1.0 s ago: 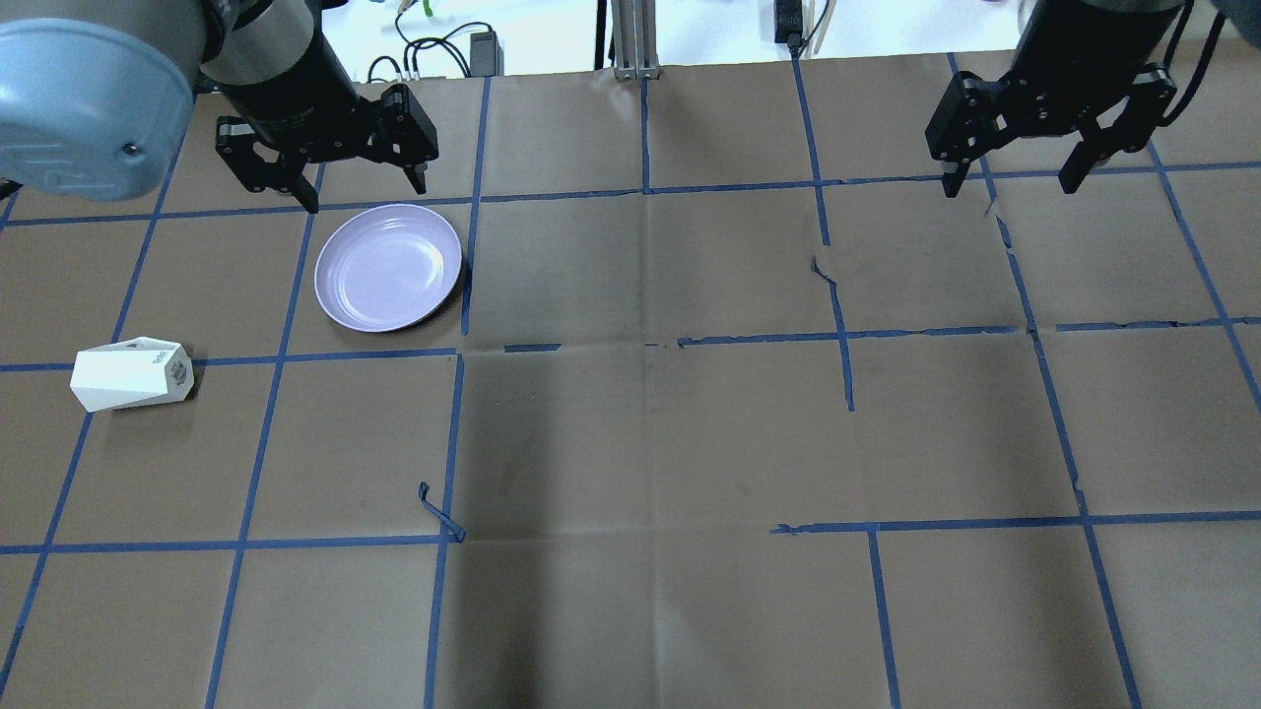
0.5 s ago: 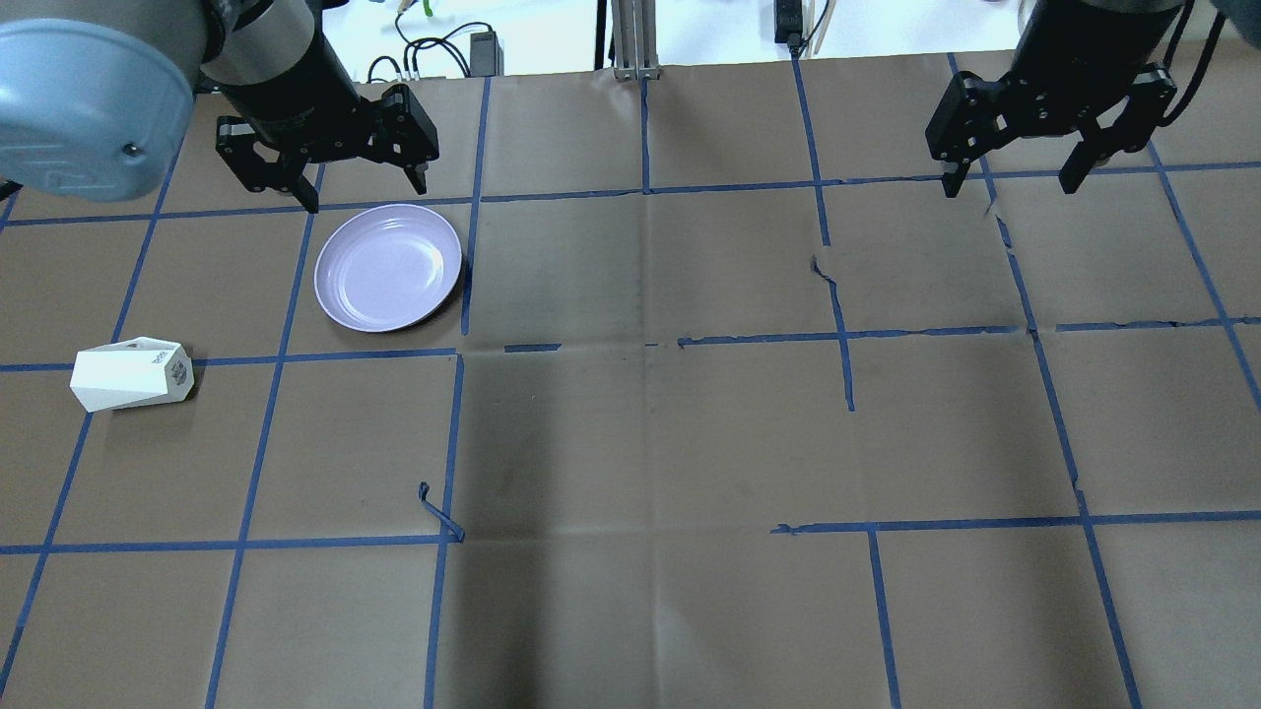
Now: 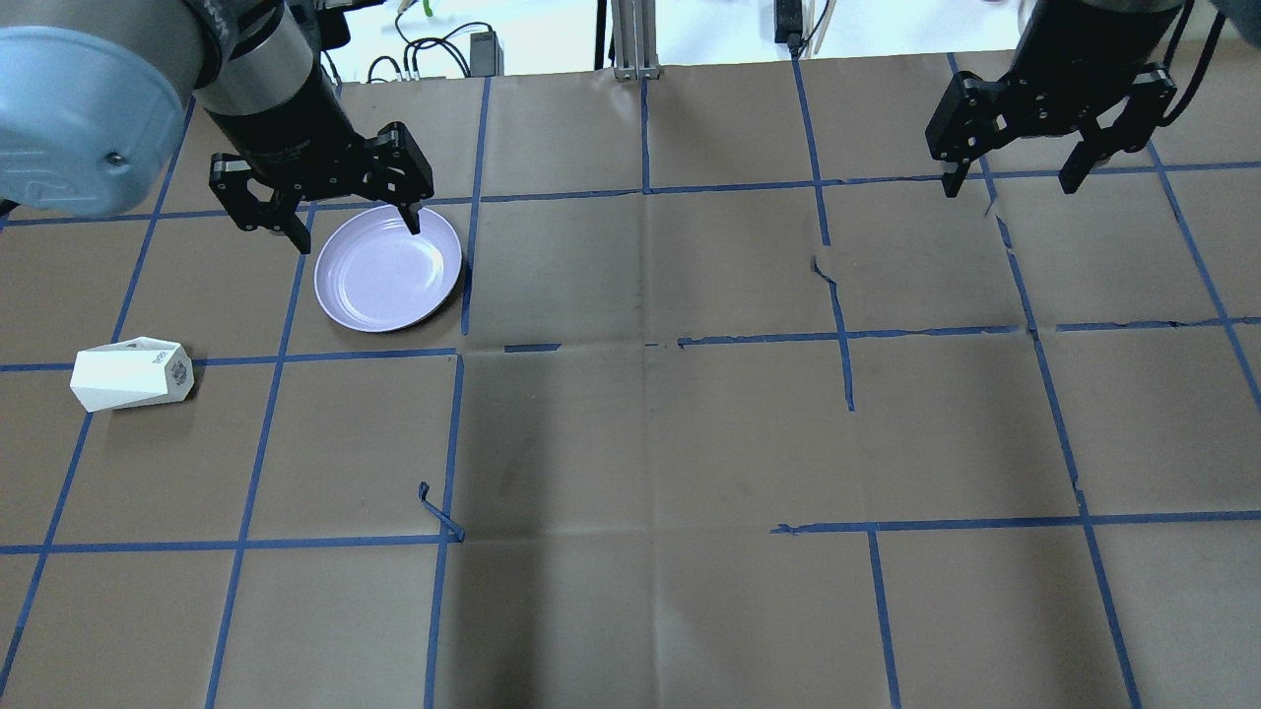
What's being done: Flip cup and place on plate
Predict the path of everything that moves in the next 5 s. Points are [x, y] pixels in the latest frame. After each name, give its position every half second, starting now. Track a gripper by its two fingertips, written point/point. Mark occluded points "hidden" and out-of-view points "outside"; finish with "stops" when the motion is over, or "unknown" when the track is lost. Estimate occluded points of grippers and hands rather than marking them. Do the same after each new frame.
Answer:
robot's left gripper: [314, 241]/[413, 222] [217, 231]/[315, 216] outside/[82, 240] outside outside outside [41, 371]/[30, 344] [89, 382]/[68, 362] [110, 383]/[87, 364] [122, 369]/[107, 357] [115, 352]/[113, 351]

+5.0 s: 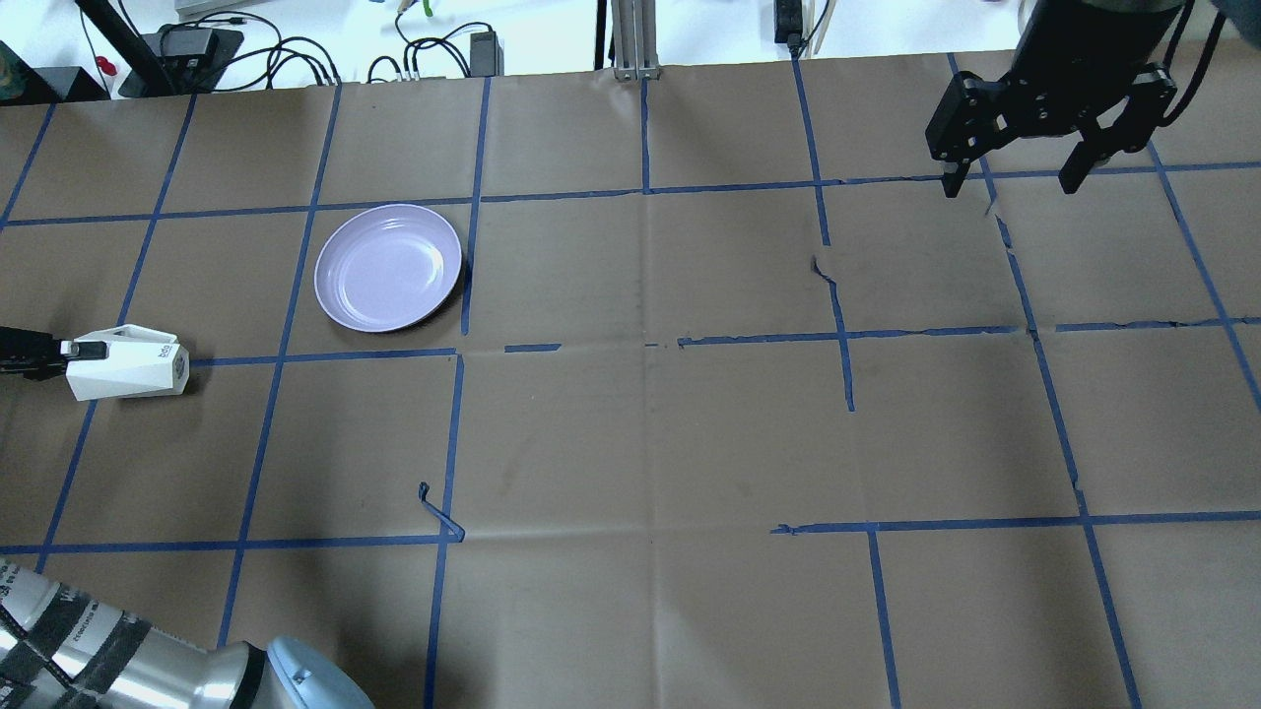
white faceted cup: [126, 364] [69, 328] [108, 272] [151, 215] [219, 225] [290, 242] [361, 260] [376, 261] stops
robot's left gripper: [115, 352]/[113, 351] [56, 312]/[54, 310] [40, 243]/[39, 240] [152, 181]/[155, 179] [308, 159]/[311, 159] [364, 209]/[368, 209] [397, 245]/[401, 245] [381, 238]/[413, 237] [336, 203]/[413, 204] [355, 176]/[444, 175] [332, 207]/[428, 206]

